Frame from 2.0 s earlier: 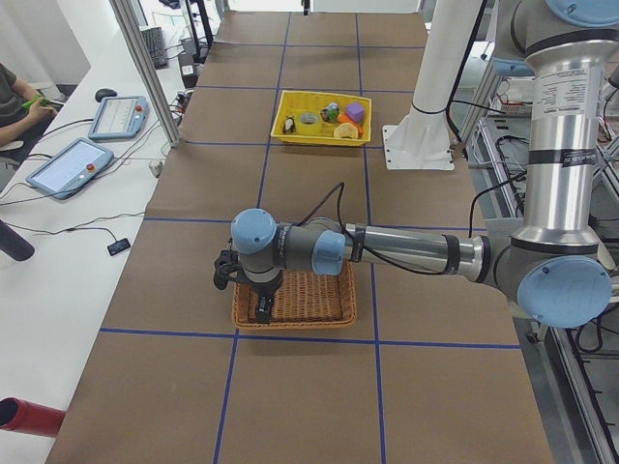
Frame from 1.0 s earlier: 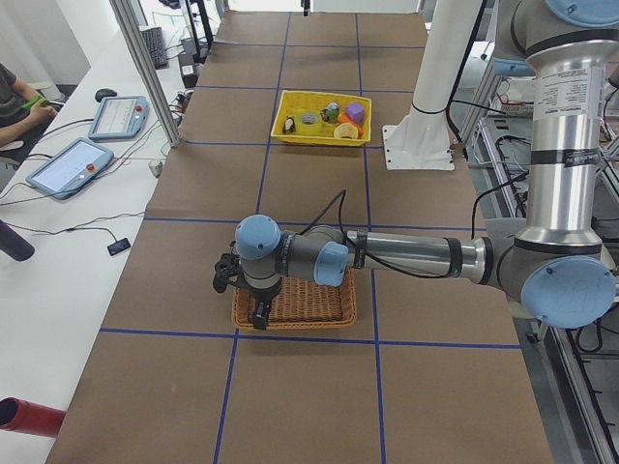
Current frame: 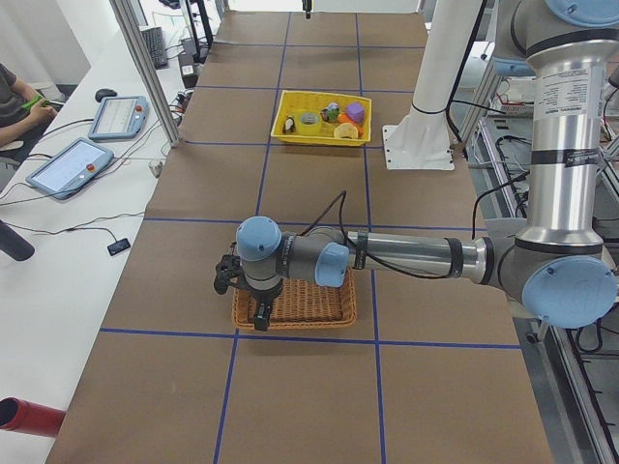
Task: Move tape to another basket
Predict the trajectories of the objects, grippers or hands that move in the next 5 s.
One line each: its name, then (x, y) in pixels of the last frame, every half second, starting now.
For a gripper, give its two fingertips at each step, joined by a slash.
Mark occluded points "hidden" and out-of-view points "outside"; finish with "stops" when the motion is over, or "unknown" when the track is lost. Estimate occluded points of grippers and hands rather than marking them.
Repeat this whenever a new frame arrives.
yellow tape roll: (309, 123) (309, 123) (309, 123) (309, 123) (309, 123) (309, 123) (308, 123) (307, 123) (303, 116) (299, 106) (301, 101)
robot's left gripper: (266, 324)/(273, 291) (269, 327)/(276, 295) (268, 325)/(275, 293) (269, 322)/(277, 290) (270, 320)/(279, 289) (271, 319)/(279, 288) (271, 319)/(279, 288) (270, 316)/(279, 286) (267, 311)/(277, 281) (267, 276)/(276, 247) (269, 226)/(275, 199)
robot's right gripper: (307, 21)/(304, 14) (307, 35)/(301, 29) (303, 65)/(298, 59) (312, 93)/(307, 85) (317, 110)/(311, 102) (314, 117)/(309, 108) (308, 120)/(305, 111) (306, 120)/(305, 116) (302, 110)/(302, 108) (298, 105)/(298, 104) (300, 98)/(301, 99)

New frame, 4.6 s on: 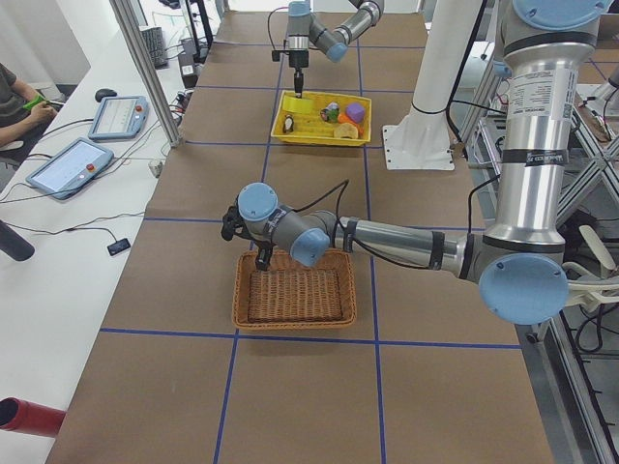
yellow tape roll: (298, 103) (302, 100) (306, 96) (312, 91) (320, 85) (323, 84) (327, 83) (328, 84) (329, 85) (332, 87) (319, 97)
robot's left gripper: (267, 264)/(275, 235) (271, 214)/(277, 187) (280, 181)/(285, 154) (298, 137)/(296, 110) (312, 100)/(308, 74) (322, 95)/(318, 69) (327, 91)/(322, 67) (331, 86)/(326, 66) (331, 80)/(328, 69) (330, 81)/(328, 71) (330, 73)/(328, 66)
robot's right gripper: (298, 104)/(298, 103) (301, 97)/(302, 98) (306, 99)/(306, 101) (311, 98)/(312, 101) (320, 95)/(321, 98) (331, 90)/(333, 94) (330, 93)/(332, 97) (330, 94)/(331, 98) (330, 92)/(332, 96) (328, 77)/(333, 95) (326, 72)/(331, 92)

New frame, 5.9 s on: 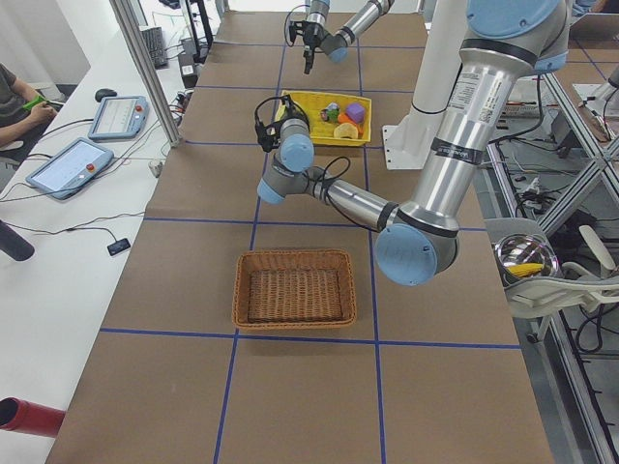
yellow tape roll: (288, 119) (272, 168) (257, 218) (255, 250) (269, 265) (283, 279) (291, 290) (293, 295) stops
robot's left gripper: (291, 111)/(289, 104) (259, 162)/(257, 155) (257, 211)/(255, 203) (251, 240)/(250, 233) (267, 259)/(265, 252) (281, 268)/(278, 262) (287, 279)/(283, 274) (291, 286)/(288, 279) (292, 278)/(282, 255) (270, 277)/(271, 247) (260, 314)/(270, 283)
robot's right gripper: (304, 58)/(305, 73) (291, 45)/(291, 53) (284, 31)/(284, 33) (284, 28)/(283, 25) (287, 30)/(285, 24) (289, 31)/(287, 24) (292, 31)/(291, 24) (292, 33)/(291, 26) (292, 31)/(291, 24) (292, 27)/(291, 20) (294, 12)/(292, 5)

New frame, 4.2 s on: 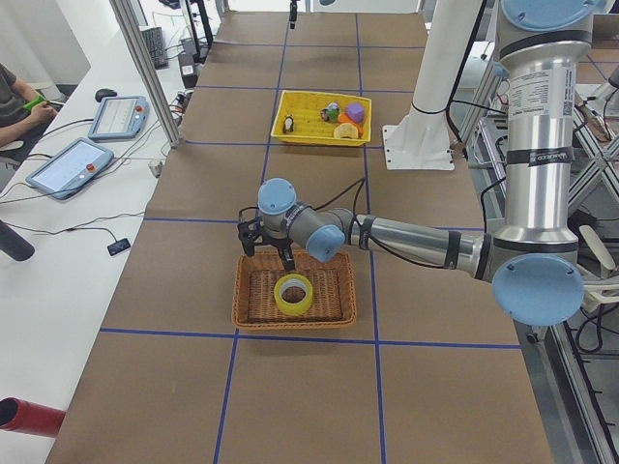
robot's left gripper: (287, 267)/(279, 240) (260, 295)/(268, 264) (261, 322)/(270, 290) (264, 318)/(268, 285) (268, 314)/(271, 280) (267, 312)/(271, 278) (262, 298)/(267, 266) (265, 294)/(270, 262) (265, 291)/(271, 259) (262, 288)/(269, 256) (263, 305)/(268, 272)
robot's right gripper: (292, 31)/(291, 24) (293, 21)/(291, 13) (297, 11)/(295, 3) stops

